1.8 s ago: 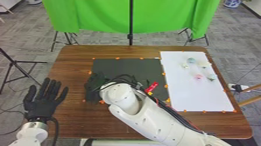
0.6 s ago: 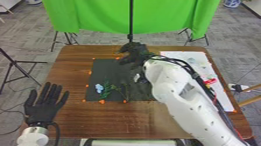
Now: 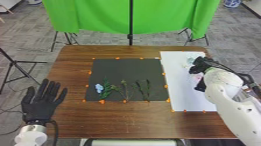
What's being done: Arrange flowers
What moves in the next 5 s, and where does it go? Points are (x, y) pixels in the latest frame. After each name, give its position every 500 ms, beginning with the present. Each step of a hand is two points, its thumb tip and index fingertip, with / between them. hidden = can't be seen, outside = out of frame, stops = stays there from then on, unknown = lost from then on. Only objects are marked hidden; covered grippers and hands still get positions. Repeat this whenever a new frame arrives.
pink flower: (198, 77) (189, 71) (180, 65) (173, 60) hidden hidden hidden hidden hidden hidden hidden
left hand: (31, 88)/(46, 80) (26, 84)/(41, 76) (20, 80)/(36, 72) (18, 77)/(33, 69) (26, 77)/(41, 69) (27, 75)/(42, 67) (25, 74)/(41, 65) (25, 72)/(40, 64) (25, 71)/(40, 63) (27, 71)/(42, 63) (30, 72)/(45, 64)
right hand: (190, 72)/(194, 68) (183, 72)/(186, 65) (177, 71)/(178, 63) (162, 70)/(162, 61) (116, 67)/(112, 59) (106, 70)/(102, 63) (105, 74)/(101, 67) (104, 76)/(100, 69) (105, 76)/(102, 70) stops

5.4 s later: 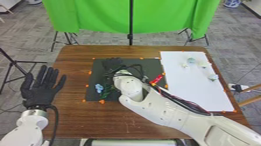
left hand: (29, 74)/(44, 66) (28, 80)/(42, 72) (26, 83)/(41, 75) (25, 85)/(40, 77) (26, 86)/(41, 79) (28, 86)/(43, 79) (31, 84)/(46, 77) (35, 82)/(49, 75) stops
right hand: (105, 74)/(103, 64) (120, 64)/(120, 53) (170, 69)/(174, 60) (205, 79)/(211, 71) (203, 84)/(209, 77) (188, 82)/(191, 75) (153, 81)/(154, 73) (118, 79)/(117, 70) (112, 81)/(110, 72) (114, 83)/(111, 75) (114, 83)/(112, 73)

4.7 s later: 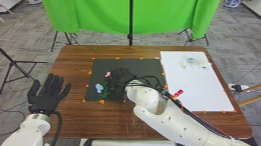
small cream flower: (185, 66) (185, 66) (185, 66) hidden hidden hidden (159, 64) (133, 75) (132, 79) (131, 83) (132, 86)
left hand: (37, 81)/(51, 75) (36, 82)/(51, 75) (33, 84)/(48, 77) (32, 86)/(46, 79) (32, 87)/(46, 80) (35, 89)/(50, 83) (37, 89)/(51, 82) (40, 87)/(53, 81) (39, 89)/(52, 83) (35, 90)/(49, 84) (33, 90)/(47, 84)
right hand: (114, 84)/(112, 75) (114, 83)/(113, 72) (132, 67)/(133, 54) (174, 69)/(174, 55) (179, 75)/(181, 63) (180, 76)/(181, 65) (160, 69)/(157, 60) (133, 79)/(130, 70) (132, 83)/(129, 74) (131, 86)/(128, 75) (130, 85)/(127, 73)

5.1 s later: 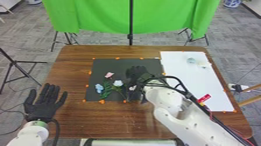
large white flower: (204, 64) hidden hidden hidden hidden (145, 68) (139, 77) (141, 79) (142, 80) stops
left hand: (33, 90)/(47, 84) (33, 89)/(46, 83) (34, 89)/(48, 83) (36, 90)/(50, 83) (37, 89)/(51, 82) (37, 88)/(51, 82) (38, 88)/(52, 81) (38, 88)/(51, 81) (37, 88)/(51, 81) (38, 87)/(51, 81) (38, 86)/(52, 79)
right hand: (129, 84)/(127, 73) (179, 64)/(183, 49) (187, 66)/(191, 54) (196, 69)/(199, 60) (172, 69)/(172, 60) (149, 72)/(144, 63) (142, 81)/(137, 71) (144, 82)/(139, 71) (147, 79)/(142, 68) (164, 62)/(163, 50) (181, 65)/(185, 56)

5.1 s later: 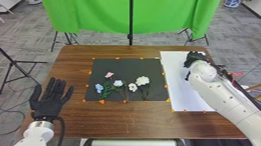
round teal flower: hidden hidden (180, 64) (161, 82) (159, 88) stops
left hand: (38, 86)/(53, 78) (38, 86)/(52, 78) (38, 86)/(52, 78) (34, 84)/(48, 76) (39, 86)/(53, 78) (43, 87)/(57, 80) (37, 84)/(53, 76) (23, 77)/(39, 69) (4, 69)/(20, 60) (1, 75)/(15, 63) (0, 78)/(8, 65)
right hand: (185, 66)/(189, 58) (184, 68)/(188, 60) (178, 68)/(180, 60) (160, 86)/(160, 76) (157, 91)/(157, 82) (154, 90)/(154, 75) (161, 72)/(165, 60) (173, 57)/(179, 44) (183, 52)/(192, 34) (185, 49)/(196, 30) (191, 52)/(202, 34)

